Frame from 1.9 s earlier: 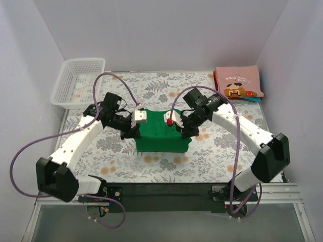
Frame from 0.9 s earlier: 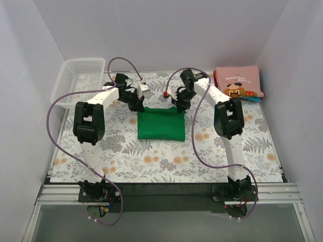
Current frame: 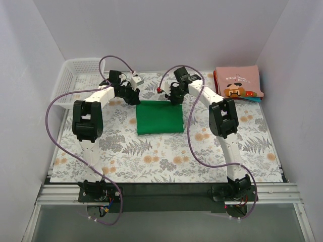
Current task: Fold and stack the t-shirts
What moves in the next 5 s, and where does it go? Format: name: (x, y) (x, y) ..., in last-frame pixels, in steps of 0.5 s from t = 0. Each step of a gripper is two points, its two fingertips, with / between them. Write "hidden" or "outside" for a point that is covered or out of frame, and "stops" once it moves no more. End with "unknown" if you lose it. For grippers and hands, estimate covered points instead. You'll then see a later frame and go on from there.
green t-shirt: (160, 117) (163, 111) (164, 111) (165, 110) (166, 111) (166, 111) (166, 119) (168, 124) stops
robot's left gripper: (139, 100)/(141, 103) (141, 94)/(141, 95) (143, 92)/(144, 92) (147, 89)/(147, 90) (140, 91)/(144, 94) (149, 112)/(153, 112) (150, 130)/(152, 129) (151, 121)/(153, 120) (155, 114)/(157, 113) (149, 110)/(150, 109) (168, 135)/(168, 134)
robot's right gripper: (173, 103)/(173, 103) (177, 93)/(177, 93) (179, 95)/(179, 95) (184, 95)/(184, 95) (184, 92)/(188, 86) (175, 114)/(177, 113) (178, 129)/(180, 130) (178, 117)/(179, 116) (175, 113)/(176, 114) (179, 106)/(181, 106) (164, 127)/(164, 127)

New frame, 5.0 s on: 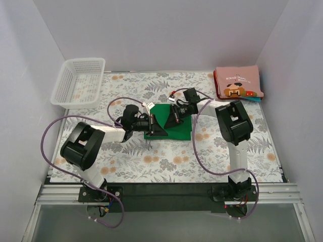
robot's left gripper: (168, 134)/(168, 134) (167, 138)/(168, 138) (164, 135)/(164, 135) (154, 137)/(154, 137) (153, 127)/(154, 127) (157, 112)/(158, 111) (150, 104)/(152, 103) (177, 116)/(179, 122) (188, 133)/(188, 139) (193, 135)/(193, 140) (194, 136)/(194, 137)
robot's right gripper: (164, 127)/(164, 127) (162, 128)/(162, 128) (163, 123)/(163, 124) (174, 143)/(174, 143) (180, 123)/(180, 123) (180, 110)/(180, 110) (182, 103)/(184, 105) (198, 116)/(204, 116) (208, 120)/(219, 121) (216, 123)/(225, 129) (211, 127)/(219, 133)

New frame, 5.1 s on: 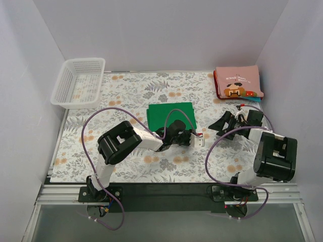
green t-shirt: (172, 121) (172, 121) (172, 121) (172, 121) (177, 118) (189, 105) (205, 85) (213, 78) (218, 74) (222, 69) (227, 66)
robot's left gripper: (194, 136)/(194, 137) (195, 132)/(195, 134) (196, 129)/(196, 131) (197, 128)/(197, 129) (194, 126)/(195, 133) (166, 109)/(174, 120) (156, 119)/(165, 130) (155, 120)/(164, 131) (154, 120)/(164, 131) (153, 121)/(164, 133) (153, 121)/(164, 134)
robot's right gripper: (209, 126)/(217, 133) (198, 118)/(204, 127) (189, 117)/(193, 123) (188, 114)/(190, 119) (187, 114)/(187, 114) (198, 93)/(198, 93) (214, 71)/(214, 71) (220, 63)/(220, 63) (222, 62)/(222, 62) (227, 57)/(227, 57) (231, 52)/(231, 52)

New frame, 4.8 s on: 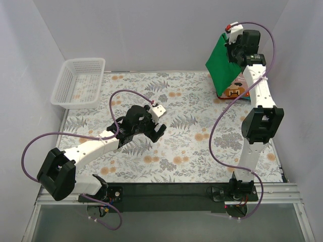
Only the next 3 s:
green t-shirt: (224, 66) (231, 66) (234, 69) (237, 72) (239, 79) stops
robot's left gripper: (153, 120)/(164, 134) (153, 122)/(164, 135) (155, 121)/(166, 134) (156, 122)/(167, 135) (156, 122)/(168, 134) (140, 105)/(154, 111) (118, 115)/(133, 113)
robot's right gripper: (229, 53)/(229, 53) (237, 53)/(237, 53) (242, 55)/(242, 55) (251, 59)/(252, 59) (251, 58)/(265, 52) (243, 51)/(262, 41) (216, 111)/(230, 105)

